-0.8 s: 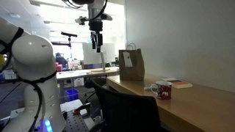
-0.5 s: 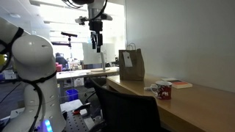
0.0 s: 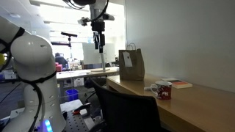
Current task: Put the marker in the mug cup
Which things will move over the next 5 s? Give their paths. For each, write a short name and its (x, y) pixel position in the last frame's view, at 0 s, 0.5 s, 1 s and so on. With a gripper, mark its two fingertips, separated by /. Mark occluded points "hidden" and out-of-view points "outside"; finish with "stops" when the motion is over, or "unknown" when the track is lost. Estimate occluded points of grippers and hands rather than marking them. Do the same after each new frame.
marker: (151, 88) (151, 88) (151, 88) (151, 88) (151, 88) (151, 88) (151, 88) (151, 84) (150, 81) (151, 78) (153, 75)
gripper: (101, 52)/(97, 49) (116, 57)/(111, 54) (136, 67)/(130, 64) (148, 74)/(141, 71) (155, 81)/(147, 77) (152, 88)/(145, 83) (149, 91)/(145, 88) (147, 89)/(145, 88) (146, 81)/(144, 80) (137, 68)/(135, 68) (145, 71)/(141, 71)

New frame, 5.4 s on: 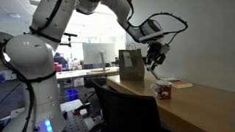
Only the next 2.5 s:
marker: (153, 73) (162, 74) (161, 77) (161, 83) (163, 88) (163, 88)
gripper: (152, 70)/(148, 71) (165, 70)/(160, 70) (162, 73)/(158, 73) (163, 77)/(159, 77) (169, 73)/(158, 74) (165, 55)/(151, 56)

